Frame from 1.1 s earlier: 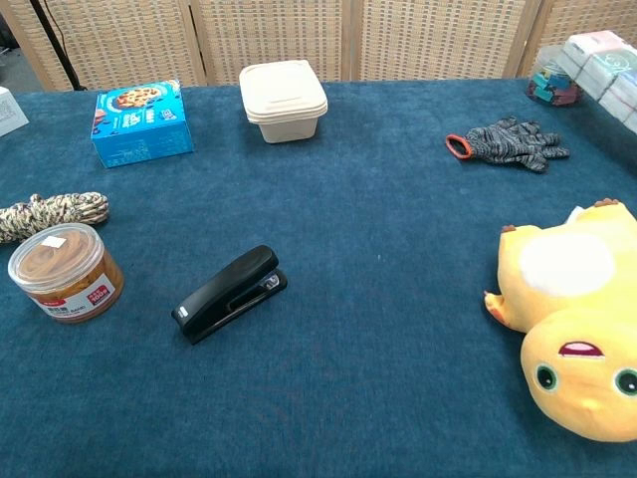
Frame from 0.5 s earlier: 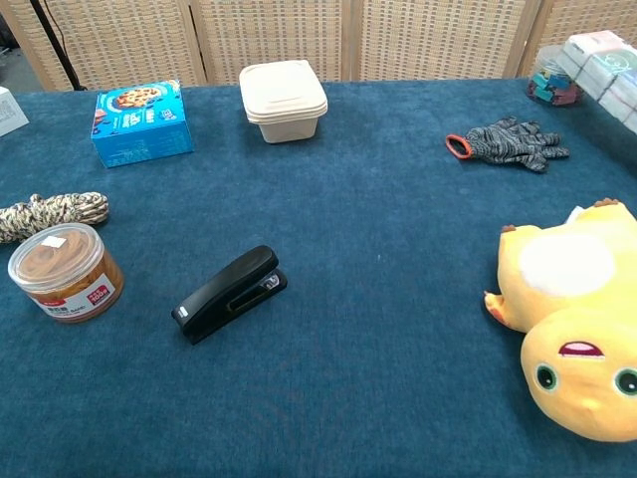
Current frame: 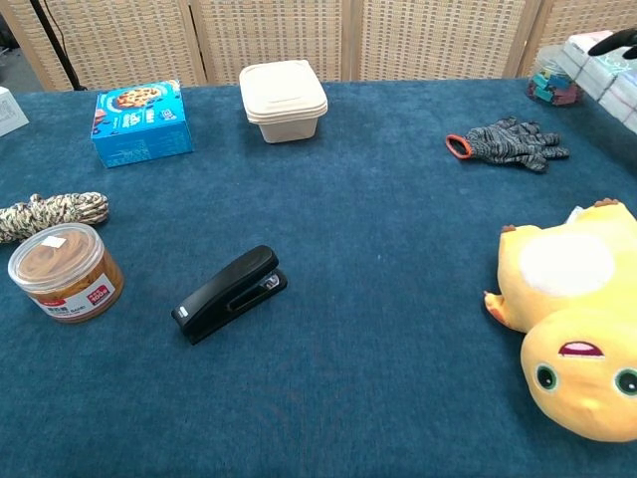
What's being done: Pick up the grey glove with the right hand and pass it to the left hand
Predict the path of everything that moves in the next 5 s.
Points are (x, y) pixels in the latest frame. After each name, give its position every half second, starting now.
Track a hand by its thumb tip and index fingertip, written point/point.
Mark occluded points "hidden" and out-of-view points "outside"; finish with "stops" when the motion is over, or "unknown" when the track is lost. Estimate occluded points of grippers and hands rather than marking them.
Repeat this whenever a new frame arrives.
grey knit glove with orange cuff: (509, 144) (509, 144) (509, 144) (509, 144) (504, 148) (489, 139) (436, 140) (380, 138) (336, 144) (317, 152) (303, 155)
left robot hand: outside outside outside outside outside outside outside (8, 212)/(103, 91) (46, 231)/(169, 109) (96, 238)/(210, 120) (118, 245)/(222, 130)
right robot hand: (635, 150)/(588, 53) (569, 161)/(535, 79) (522, 168)/(500, 103) (511, 167)/(493, 124) (505, 156)/(495, 140) (480, 136)/(478, 126) (431, 136)/(427, 124) (374, 132)/(370, 121) (328, 137)/(327, 126) (308, 145)/(308, 133) (292, 148)/(293, 136)

